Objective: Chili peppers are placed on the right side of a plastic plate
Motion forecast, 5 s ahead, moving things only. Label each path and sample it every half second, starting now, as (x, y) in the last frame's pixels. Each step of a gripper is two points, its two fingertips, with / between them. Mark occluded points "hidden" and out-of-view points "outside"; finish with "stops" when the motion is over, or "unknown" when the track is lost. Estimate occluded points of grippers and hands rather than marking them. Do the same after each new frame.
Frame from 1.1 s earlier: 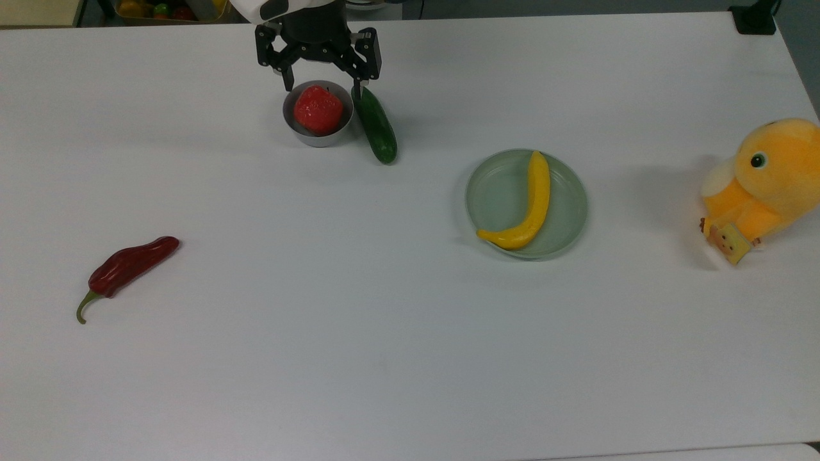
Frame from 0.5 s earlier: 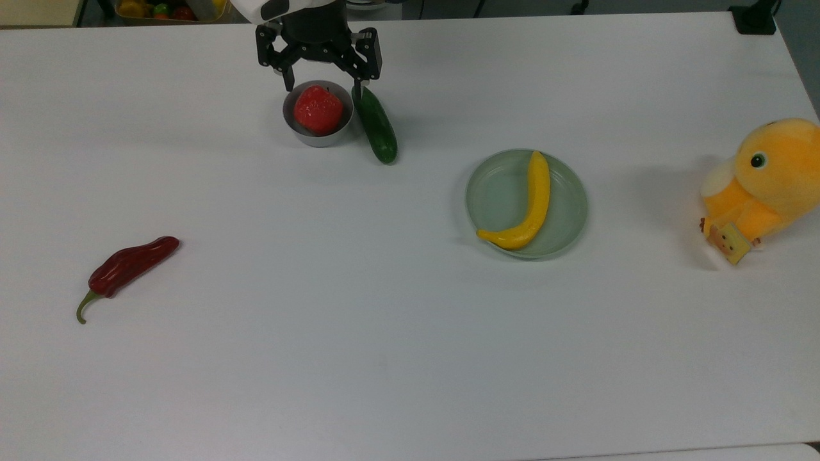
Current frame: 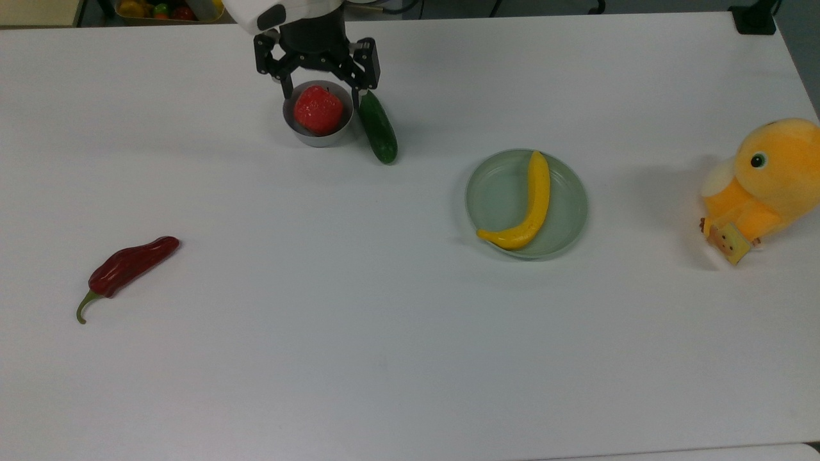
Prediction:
red chili pepper: (128, 269) (128, 269) (128, 269) (128, 269) (128, 269) (128, 269) (128, 269) (126, 268) (115, 265) (176, 252) (271, 234)
gripper: (291, 94)/(354, 103) (263, 113)/(324, 128) (181, 140)/(227, 170) (115, 190)/(139, 230) (119, 236)/(140, 278) (123, 243)/(145, 284) (129, 248)/(149, 282) (132, 259)/(141, 275) (121, 258)/(130, 274) (147, 255)/(160, 269) (269, 223)/(289, 230)

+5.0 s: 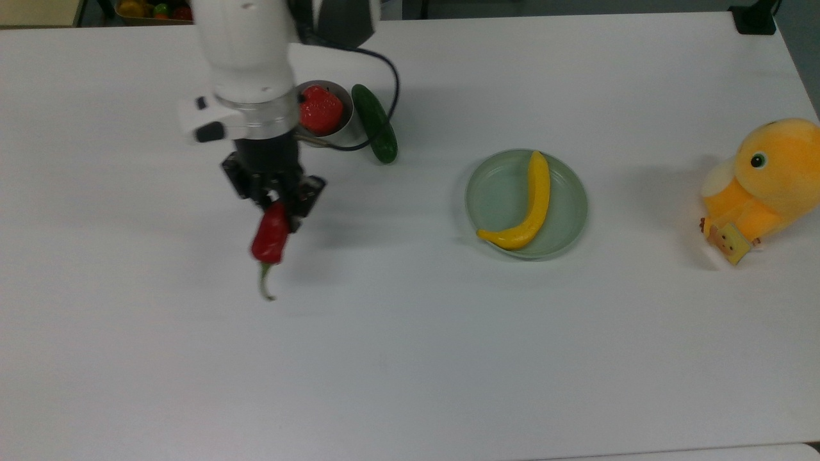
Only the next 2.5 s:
red chili pepper: (272, 234) (390, 208) (415, 210) stops
gripper: (270, 223)/(290, 230) (387, 189)/(408, 191) (402, 189)/(436, 191) (389, 182)/(445, 185) (358, 124)/(419, 132) (316, 79)/(381, 89)

